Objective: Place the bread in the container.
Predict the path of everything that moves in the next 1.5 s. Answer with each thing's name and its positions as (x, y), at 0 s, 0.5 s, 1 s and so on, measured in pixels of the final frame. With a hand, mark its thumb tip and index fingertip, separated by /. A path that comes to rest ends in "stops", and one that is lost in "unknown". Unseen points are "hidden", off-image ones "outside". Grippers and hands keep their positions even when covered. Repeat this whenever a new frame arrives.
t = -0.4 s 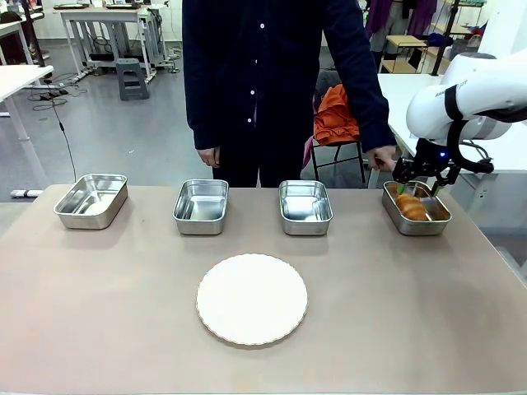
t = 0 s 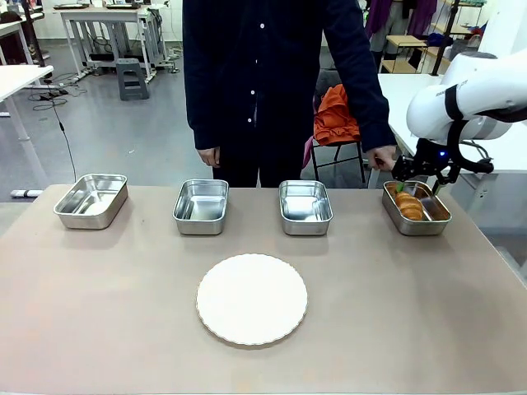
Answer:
human hand on the right: (375, 168)/(394, 170) (375, 169)/(393, 170) (326, 161)/(335, 165) (306, 161)/(306, 165)

